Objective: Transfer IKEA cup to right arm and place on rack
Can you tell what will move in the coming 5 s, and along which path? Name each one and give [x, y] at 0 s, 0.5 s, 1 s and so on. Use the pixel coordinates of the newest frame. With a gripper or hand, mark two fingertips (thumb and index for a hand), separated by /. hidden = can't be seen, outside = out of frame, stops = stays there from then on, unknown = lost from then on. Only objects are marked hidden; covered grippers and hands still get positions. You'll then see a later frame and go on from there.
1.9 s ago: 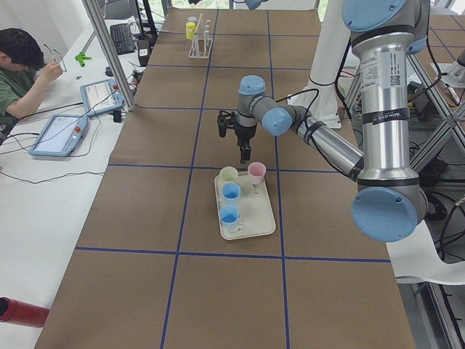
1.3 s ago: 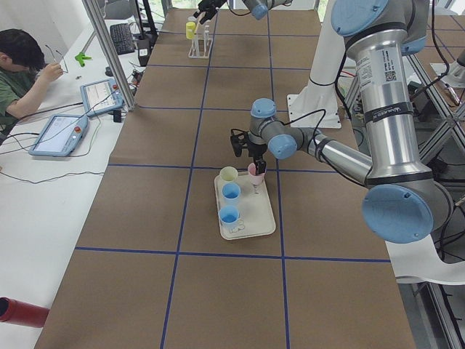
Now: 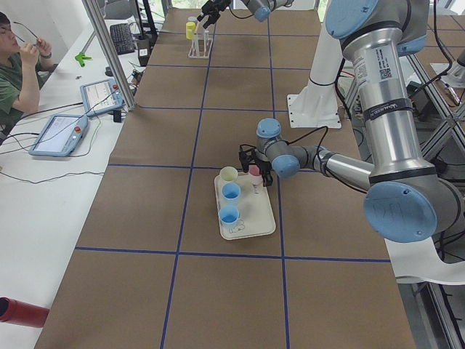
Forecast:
pink cup: [256, 174] [255, 171] [238, 146] [220, 121] [203, 90] [199, 70] [206, 58] [213, 46] [219, 45] [220, 42] [220, 39]
eyeglasses: [25, 34] [15, 35] [20, 42] [24, 48] [24, 52] [25, 54] stops
hand on the left: [33, 45]/[36, 46] [17, 45]/[21, 45] [42, 60]/[46, 62] [67, 74]/[70, 78] [63, 69]/[68, 70] [59, 68]/[64, 69] [56, 70]/[60, 73] [53, 73]/[56, 76] stops
hand on the right: [38, 45]/[37, 39] [24, 39]/[20, 32] [39, 59]/[37, 60] [54, 79]/[52, 86] [54, 83]/[53, 90] [54, 84]/[52, 91] [53, 84]/[50, 91] stops
robot's left gripper: [265, 187]/[261, 172] [265, 176]/[264, 175] [253, 159]/[253, 159] [227, 124]/[226, 123] [205, 93]/[205, 93] [210, 71]/[209, 70] [220, 55]/[220, 54] [222, 52]/[221, 51] [227, 51]/[227, 51] [231, 46]/[230, 46] [231, 46]/[228, 42]
robot's right gripper: [199, 22]/[204, 28] [200, 22]/[205, 29] [202, 25]/[207, 32] [208, 31]/[213, 41] [207, 33]/[214, 47] [206, 30]/[214, 46] [207, 31]/[215, 47] [210, 35]/[218, 50] [211, 35]/[219, 51] [211, 36]/[219, 52] [211, 39]/[217, 51]

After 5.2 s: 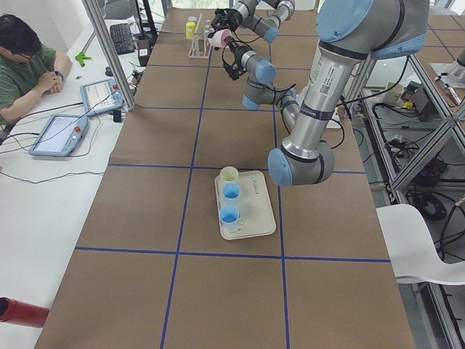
pink cup: [219, 39] [208, 33] [196, 27] [191, 23] [185, 18] [182, 15] [183, 18] [184, 21] [186, 27] [189, 33] [190, 36]
robot's left gripper: [231, 48]/[226, 40] [232, 59]/[224, 43] [220, 80]/[216, 61] [208, 102]/[205, 82] [200, 124]/[198, 105] [199, 136]/[198, 116] stops
robot's right gripper: [209, 39]/[215, 50] [198, 31]/[202, 41] [186, 23]/[189, 28] [176, 11]/[181, 10] [174, 12]/[181, 8] [176, 16]/[183, 10] [178, 20]/[184, 15] [179, 23]/[185, 17] [180, 25]/[186, 19] [180, 26]/[187, 18] [178, 22]/[185, 14]

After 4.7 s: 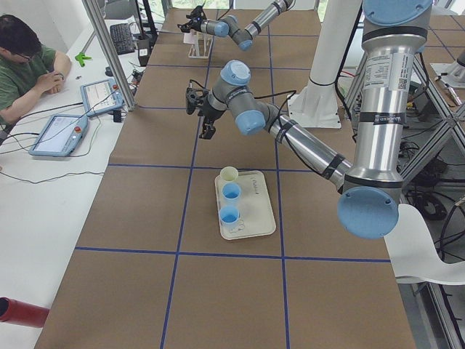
blue cup: [229, 217] [229, 217] [229, 217] [229, 217] [229, 217] [229, 217] [229, 217] [229, 217] [232, 218] [220, 210] [190, 191]
robot's left gripper: [201, 137]/[200, 117] [202, 140]/[201, 119] [208, 166]/[208, 146] [217, 207]/[220, 186] [221, 227]/[222, 206] [220, 238]/[221, 216] [226, 238]/[226, 216] [230, 236]/[231, 215] [232, 231]/[233, 223] [230, 227]/[230, 225] [204, 211]/[204, 210]
robot's right gripper: [180, 26]/[188, 17] [175, 15]/[183, 7] [176, 3]/outside [184, 5]/[190, 7] [190, 11]/[197, 18] [192, 14]/[199, 22] [193, 16]/[200, 24] [194, 17]/[200, 25] [194, 18]/[201, 26] [197, 22]/[202, 31] [199, 26]/[204, 34]

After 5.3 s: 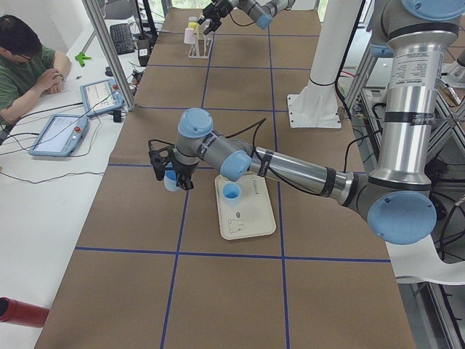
blue cup: [171, 180] [177, 133] [183, 87] [194, 62] [208, 48] [215, 41] [217, 39] [219, 37] [216, 34] [210, 30] [196, 21]
robot's left gripper: [180, 185]/[179, 184] [170, 126]/[169, 125] [185, 88]/[184, 87] [210, 65]/[210, 64] [219, 51]/[219, 50] [220, 46]/[219, 45] [223, 46]/[222, 45] [225, 42]/[225, 42] [225, 41]/[225, 41] [230, 47]/[222, 36] [228, 60]/[222, 44]
robot's right gripper: [199, 25]/[205, 35] [201, 23]/[207, 35] [207, 25]/[213, 39] [210, 26]/[215, 41] [211, 26]/[217, 42] [212, 27]/[218, 43] [212, 28]/[218, 43] [213, 29]/[219, 44] [213, 31]/[218, 44] [204, 26]/[208, 38] [188, 20]/[191, 28]

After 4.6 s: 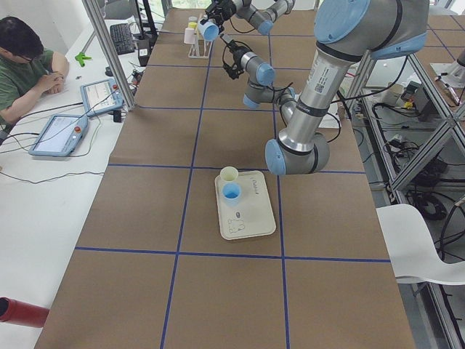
blue cup: [208, 29] [194, 20] hidden hidden hidden hidden [207, 10] [208, 12] [209, 23] [209, 28] [209, 28]
eyeglasses: [28, 58] [28, 58] [24, 56] [18, 52] [13, 50] [17, 52] [21, 54] [22, 54] [24, 55] stops
robot's left gripper: [230, 48]/[222, 36] [227, 63]/[222, 47] [216, 86]/[212, 66] [209, 104]/[205, 85] [205, 122]/[202, 102] [204, 123]/[201, 104] [204, 124]/[201, 104] [204, 125]/[201, 105] [204, 126]/[201, 107] [204, 126]/[201, 106] [207, 147]/[204, 127]
robot's right gripper: [202, 25]/[206, 37] [186, 19]/[189, 26] [184, 12]/[187, 11] [196, 4]/outside [202, 5]/outside [203, 9]/[206, 3] [204, 14]/[207, 8] [204, 17]/[207, 10] [204, 18]/[208, 11] [203, 19]/[208, 10] [201, 12]/[205, 5]

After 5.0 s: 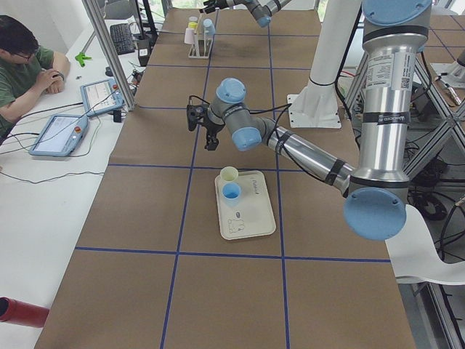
blue cup: [231, 193] [231, 193] [231, 193] [231, 193] [231, 193] [226, 197] [221, 202] [199, 174] [174, 137] [181, 97] [193, 76]
robot's left gripper: [207, 148]/[205, 128] [222, 185]/[221, 164] [227, 202]/[224, 182] [234, 207]/[231, 188] [237, 210]/[234, 192] [235, 207]/[234, 200] [228, 207]/[228, 206] [201, 201]/[201, 200] [174, 145]/[173, 145] [191, 102]/[190, 101] [204, 78]/[204, 78]
robot's right gripper: [201, 12]/[205, 5] [201, 9]/[204, 8] [201, 13]/[205, 19] [200, 16]/[205, 26] [201, 19]/[206, 29] [201, 19]/[206, 29] [201, 20]/[206, 29] [203, 23]/[208, 33] [205, 28]/[210, 37] [207, 31]/[212, 42] [207, 37]/[213, 50]

